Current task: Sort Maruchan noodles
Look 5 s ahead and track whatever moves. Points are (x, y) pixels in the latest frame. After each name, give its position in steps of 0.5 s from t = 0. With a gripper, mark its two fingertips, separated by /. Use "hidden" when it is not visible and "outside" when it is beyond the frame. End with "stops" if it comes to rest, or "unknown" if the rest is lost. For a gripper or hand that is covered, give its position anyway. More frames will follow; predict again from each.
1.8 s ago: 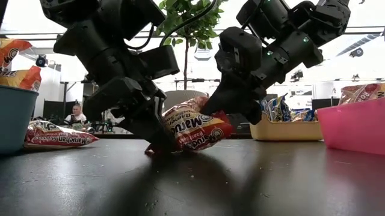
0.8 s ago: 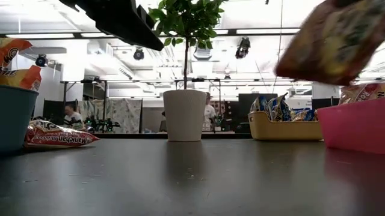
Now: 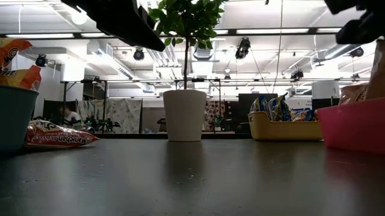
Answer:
red Maruchan ramen packet: (381, 81) (378, 95) (377, 101) stops
red Maruchan ramen packet: (54, 135) (54, 135) (54, 135) (54, 135) (54, 135) (54, 135) (54, 135) (79, 135) (95, 136) (111, 136) (136, 137)
left gripper: (162, 52)/(165, 47) (163, 51)/(166, 47) (163, 51)/(166, 46) (163, 51)/(166, 47) (142, 80)/(145, 78) (111, 108)/(113, 106) (78, 129)/(82, 128) (125, 126)/(129, 125) (152, 108)/(156, 107) (147, 108)/(150, 107) (154, 123)/(157, 121)
right gripper: (383, 57)/(384, 63) (378, 76)/(384, 80) (374, 84)/(384, 85) (369, 83)/(384, 83) (288, 26)/(292, 25) (276, 12)/(280, 13) outside outside outside outside outside

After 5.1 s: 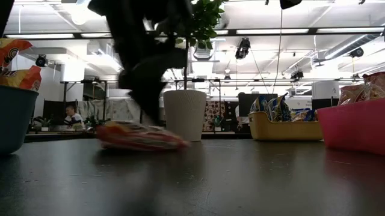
red Maruchan ramen packet: (141, 137) (147, 136) (153, 136) (159, 136) (159, 136) (157, 136) (154, 135) (150, 135) (149, 134) stops
left gripper: (155, 125)/(159, 124) (147, 117)/(151, 115) (138, 109)/(144, 107) (130, 101)/(136, 98) (137, 121)/(143, 118) (131, 130)/(137, 127) (124, 135)/(131, 133) (118, 141)/(126, 137) (117, 142)/(125, 138) (119, 141)/(127, 137) (123, 139)/(130, 136)
right gripper: outside outside outside (256, 4)/(258, 7) (219, 47)/(222, 52) (206, 84)/(212, 92) (185, 98)/(200, 112) (161, 107)/(186, 126) (155, 114)/(175, 127) (159, 117)/(168, 123) (160, 118)/(166, 122)

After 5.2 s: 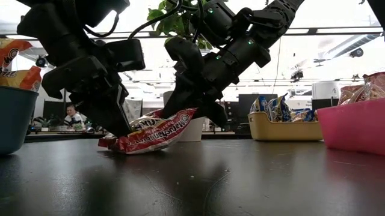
left gripper: (125, 139)/(132, 135) (137, 119)/(143, 115) (139, 55)/(144, 51) (136, 84)/(142, 80) (133, 114)/(140, 109) (126, 146)/(135, 142) (126, 155)/(135, 151) (126, 155)/(135, 151) (125, 156)/(134, 152) (124, 152)/(133, 148) (123, 117)/(130, 114)
right gripper: (161, 118)/(166, 122) (166, 109)/(171, 112) (170, 94)/(176, 102) (174, 97)/(184, 110) (178, 100)/(193, 118) (175, 115)/(192, 130) (165, 109)/(184, 126) (163, 112)/(186, 129) (152, 113)/(174, 135) (150, 117)/(164, 131) (153, 117)/(160, 125)

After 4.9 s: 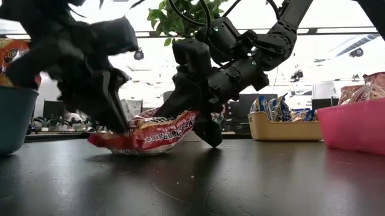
red Maruchan ramen packet: (146, 132) (143, 133) (155, 89) (227, 48) (349, 43) (376, 71) (376, 79) (375, 85) (374, 91) stops
left gripper: (122, 134)/(129, 131) (129, 49)/(133, 46) (132, 38)/(136, 34) (135, 30)/(139, 26) (138, 25)/(142, 20) (141, 21)/(144, 16) (141, 20)/(144, 16) (141, 20)/(144, 16) (141, 20)/(144, 16) outside outside
right gripper: (153, 118)/(160, 125) (154, 117)/(161, 124) (171, 72)/(177, 79) (236, 28)/(242, 35) (319, 2)/(326, 8) outside outside outside outside outside (307, 1)/(310, 5)

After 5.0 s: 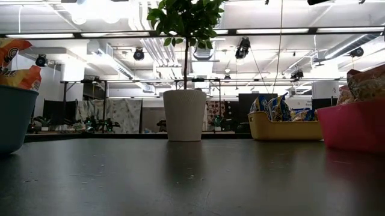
blue bin of orange ramen packets: (13, 119) (13, 119) (13, 119) (16, 119) (20, 118) (23, 118) stops
orange Maruchan ramen packet: (8, 63) (8, 63) (8, 63) (11, 66) (13, 68) (15, 71) (16, 73) stops
right gripper: (307, 1)/(310, 5) (306, 4)/(308, 8) (305, 5)/(307, 9) (304, 4)/(307, 8) (304, 4)/(306, 8) (280, 3)/(282, 8) (163, 6)/(166, 13) (61, 17)/(64, 24) (7, 41)/(9, 48) (0, 56)/(0, 64) (0, 43)/(2, 63)

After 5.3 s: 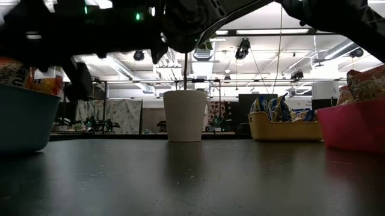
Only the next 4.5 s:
left gripper: outside outside outside outside outside outside outside (100, 20)/(98, 16) (93, 35)/(91, 30) (93, 44)/(91, 40)
right gripper: (0, 33)/(3, 63) (8, 32)/(20, 58) (17, 30)/(37, 54) (74, 18)/(91, 33) (189, 1)/(193, 5) (261, 3)/(263, 7) (288, 11)/(289, 17) (295, 23)/(295, 28) (300, 28)/(299, 33) (304, 28)/(303, 33)

